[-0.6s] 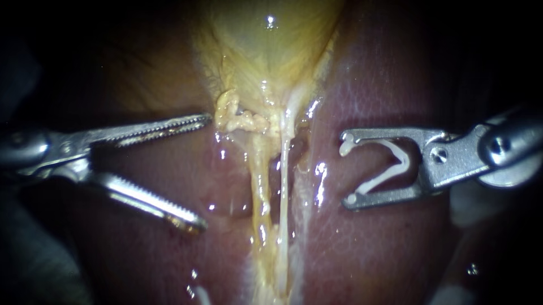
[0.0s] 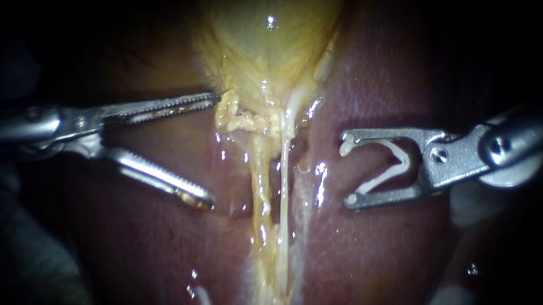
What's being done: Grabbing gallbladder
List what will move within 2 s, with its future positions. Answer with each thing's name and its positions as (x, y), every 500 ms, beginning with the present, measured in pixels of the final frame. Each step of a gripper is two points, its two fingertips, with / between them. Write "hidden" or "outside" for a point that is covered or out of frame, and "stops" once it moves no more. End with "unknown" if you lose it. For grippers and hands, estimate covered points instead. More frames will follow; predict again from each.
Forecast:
left gripper: (221, 97)/(212, 204) (252, 105)/(247, 171) (248, 95)/(246, 149) (248, 116)/(249, 132) (244, 103)/(243, 117)

